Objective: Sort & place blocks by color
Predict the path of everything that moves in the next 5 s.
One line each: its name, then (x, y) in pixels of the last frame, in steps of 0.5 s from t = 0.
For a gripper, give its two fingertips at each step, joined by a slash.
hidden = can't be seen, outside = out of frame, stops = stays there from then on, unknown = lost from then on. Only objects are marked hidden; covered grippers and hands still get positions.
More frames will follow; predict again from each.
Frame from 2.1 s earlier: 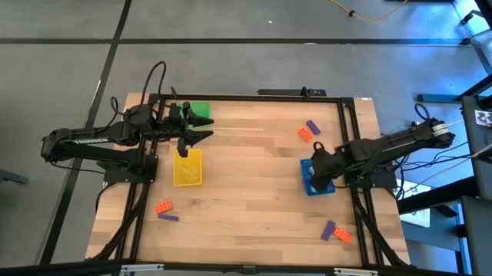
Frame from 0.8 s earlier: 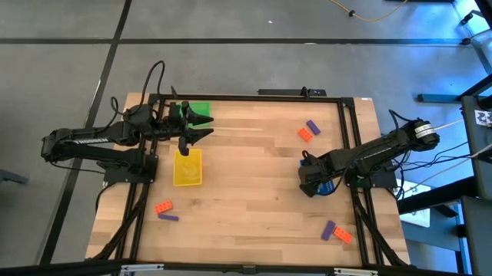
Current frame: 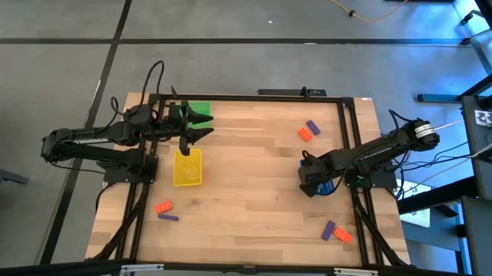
robot's left gripper: (213, 118)/(213, 129) (213, 119)/(213, 129) (213, 119)/(213, 129) (213, 118)/(213, 128) (213, 119)/(213, 128) (206, 121)/(204, 131) (200, 119)/(197, 129) stops
robot's right gripper: (310, 185)/(320, 175) (310, 185)/(320, 175) (306, 186)/(316, 176) (304, 187)/(314, 177) (301, 178)/(311, 166) (284, 171)/(292, 158) (274, 168)/(279, 152) stops

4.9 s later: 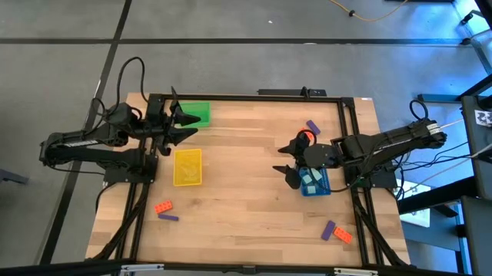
robot's left gripper: (200, 119)/(197, 129) (200, 119)/(197, 129) (201, 120)/(198, 130) (214, 142)/(211, 152) (203, 180)/(199, 192) (181, 207)/(175, 218) (176, 214)/(171, 225) (176, 214)/(173, 225) (176, 213)/(173, 223) (175, 212)/(172, 220) (178, 219)/(178, 221)
robot's right gripper: (273, 167)/(278, 152) (273, 167)/(278, 152) (273, 167)/(278, 152) (280, 156)/(287, 141) (284, 150)/(291, 136) stops

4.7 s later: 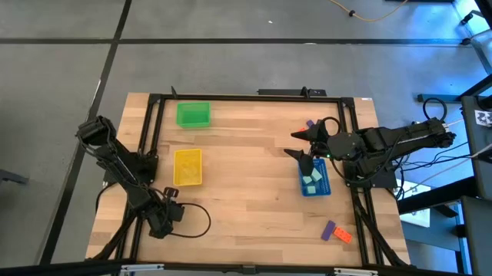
purple block: hidden (200, 202) (222, 133) (231, 136) (231, 138) (231, 130) (214, 102) hidden hidden hidden (193, 117)
robot's left gripper: (175, 213)/(173, 219) (193, 213)/(193, 215) (225, 129)/(225, 132) (233, 133)/(233, 135) (233, 134)/(233, 137) (233, 131)/(233, 133) (219, 92)/(220, 93) (203, 106)/(204, 107) (195, 100)/(196, 100) (187, 110)/(189, 110) (182, 112)/(187, 112)

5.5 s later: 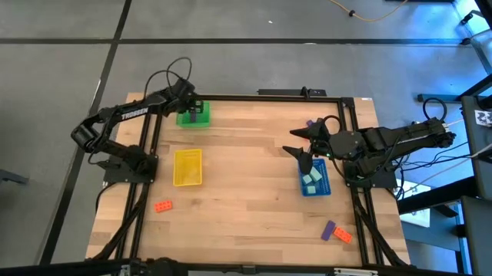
robot's left gripper: (185, 105)/(193, 106) (203, 94)/(209, 97) (209, 127)/(209, 136) (209, 129)/(209, 139) (209, 132)/(209, 142) (209, 132)/(208, 142) (209, 131)/(208, 141) (207, 127)/(206, 137) (206, 125)/(206, 135) (206, 123)/(205, 133) (205, 121)/(205, 130)
robot's right gripper: (283, 148)/(290, 133) (284, 143)/(292, 129) (281, 148)/(287, 132) (280, 149)/(285, 133) (280, 147)/(286, 132) (280, 143)/(287, 128) (303, 118)/(317, 113) (308, 129)/(322, 126) (305, 130)/(318, 127) (310, 128)/(314, 127) (285, 107)/(287, 105)

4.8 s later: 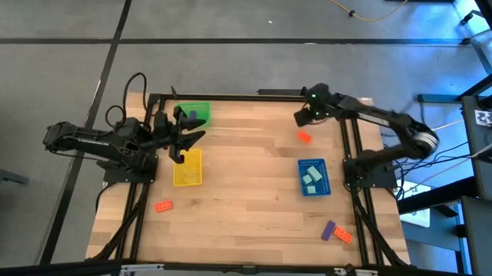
purple block: hidden (272, 128) (269, 140) (259, 146) (251, 148) (251, 146) (249, 142) (219, 129) (197, 120) (196, 95) hidden
robot's left gripper: (205, 121)/(205, 131) (209, 128)/(209, 136) (211, 137)/(209, 146) (233, 145)/(232, 153) (254, 149)/(254, 160) (258, 144)/(258, 154) (257, 147)/(257, 151) (228, 129)/(229, 134) (206, 124)/(206, 129) (203, 104)/(205, 108) (199, 94)/(203, 95)
robot's right gripper: (303, 115)/(307, 114) (270, 126)/(271, 122) (269, 144)/(269, 139) (253, 146)/(253, 141) (249, 148)/(249, 143) (249, 147)/(249, 142) (249, 150)/(249, 140) (276, 140)/(278, 125) (286, 142)/(288, 127) stops

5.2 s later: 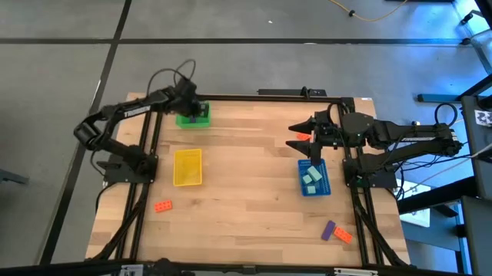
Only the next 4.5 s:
robot's left gripper: (197, 113)/(200, 113) (198, 119)/(201, 119) (196, 121)/(203, 121) (196, 99)/(206, 99) (205, 99)/(208, 108) (203, 110)/(204, 122) stops
robot's right gripper: (286, 143)/(289, 129) (286, 143)/(289, 129) (286, 143)/(289, 129) (286, 143)/(289, 129) (286, 140)/(289, 126) (286, 140)/(289, 125) (286, 140)/(289, 125) (286, 140)/(289, 125) (286, 141)/(289, 126) (296, 184)/(300, 176)

